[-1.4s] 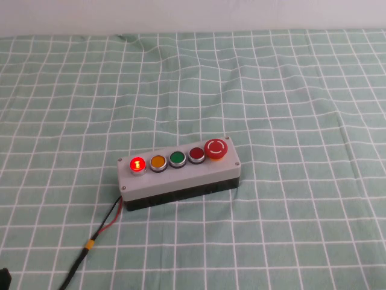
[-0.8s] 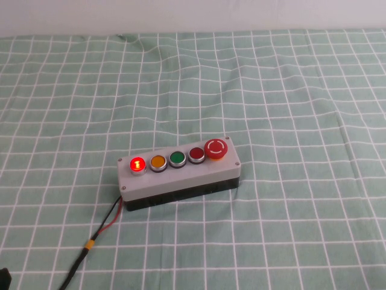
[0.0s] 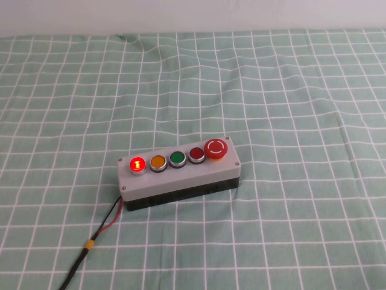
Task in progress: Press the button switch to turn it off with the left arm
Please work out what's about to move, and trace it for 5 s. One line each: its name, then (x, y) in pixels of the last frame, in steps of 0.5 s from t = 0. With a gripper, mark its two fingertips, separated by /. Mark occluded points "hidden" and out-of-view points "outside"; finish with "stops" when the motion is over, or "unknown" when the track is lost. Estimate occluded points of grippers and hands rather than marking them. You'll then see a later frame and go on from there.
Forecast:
robot's left gripper: outside outside outside outside outside outside (66, 62)/(66, 62) (111, 93)/(111, 93) (132, 135)/(132, 135) (137, 156)/(137, 156) (136, 157)/(136, 157)

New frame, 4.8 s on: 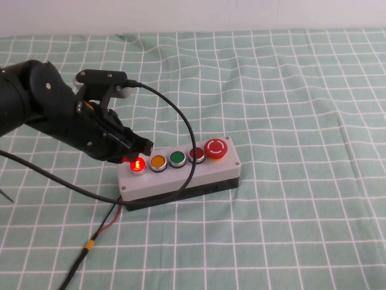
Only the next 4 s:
robot's left gripper: (135, 155)/(135, 155) (140, 156)/(140, 156) (126, 82)/(126, 82) outside outside outside outside (16, 252)/(16, 252) (30, 279)/(30, 279)

